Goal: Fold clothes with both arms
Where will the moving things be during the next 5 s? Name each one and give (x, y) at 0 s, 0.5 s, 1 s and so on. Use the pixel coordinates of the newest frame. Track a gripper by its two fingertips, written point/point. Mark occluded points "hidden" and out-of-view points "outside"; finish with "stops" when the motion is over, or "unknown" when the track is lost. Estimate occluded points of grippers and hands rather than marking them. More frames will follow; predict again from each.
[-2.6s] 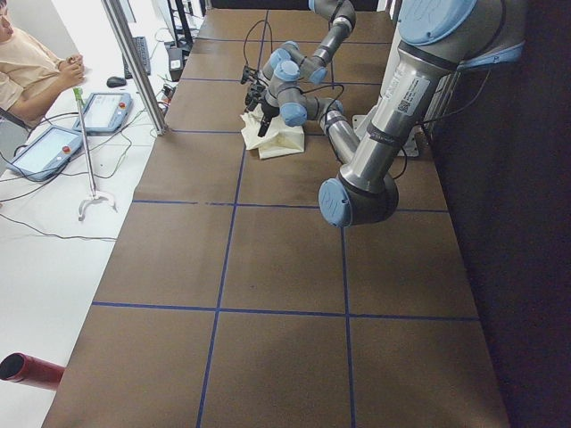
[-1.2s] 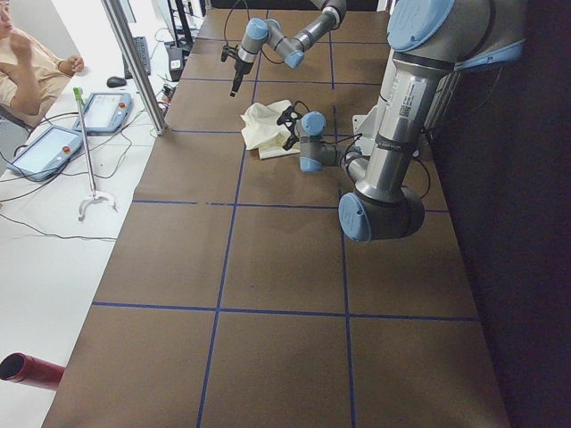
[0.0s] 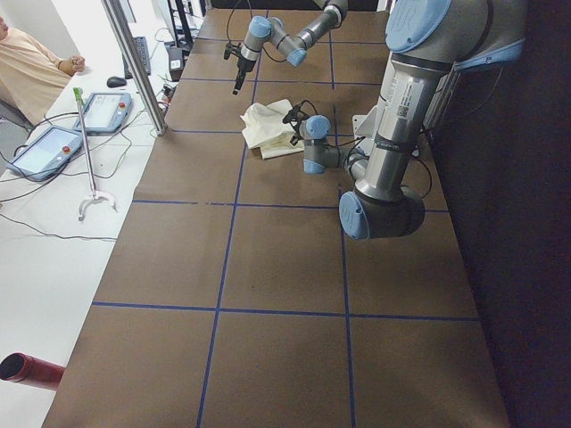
robot's left gripper: (296, 135)/(299, 131) (299, 134)/(299, 134) (302, 142)/(302, 142) (304, 145)/(304, 144) (301, 137)/(311, 126) (299, 132)/(307, 113) (298, 140)/(301, 119) (303, 145)/(305, 125) (304, 147)/(307, 126) (301, 128)/(304, 107) (283, 120)/(287, 100)
robot's right gripper: (235, 94)/(237, 84) (235, 94)/(238, 83) (236, 94)/(238, 83) (235, 94)/(238, 83) (235, 94)/(238, 83) (235, 94)/(237, 83) (235, 94)/(237, 83) (235, 93)/(237, 83) (234, 93)/(237, 82) (232, 85)/(235, 76) (234, 54)/(236, 46)

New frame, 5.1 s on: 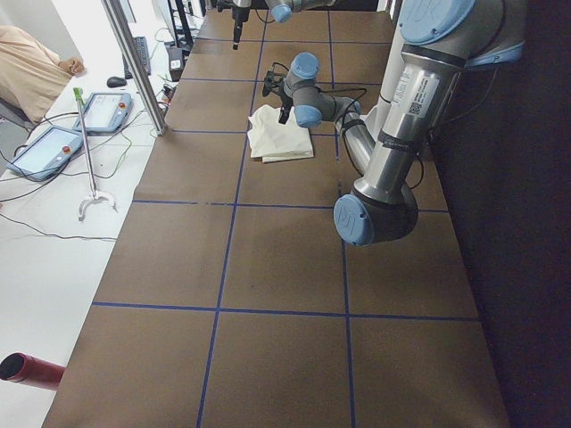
robot's left gripper: (279, 121)/(285, 100) (237, 132)/(251, 116) (179, 164)/(204, 152) (188, 234)/(210, 212) (214, 266)/(232, 239) (221, 271)/(237, 243) (223, 280)/(238, 251) (234, 295)/(248, 266) (239, 305)/(252, 274) stops
robot's right gripper: (235, 49)/(236, 41) (246, 15)/(244, 6) outside (285, 1)/outside (293, 1)/outside outside stops

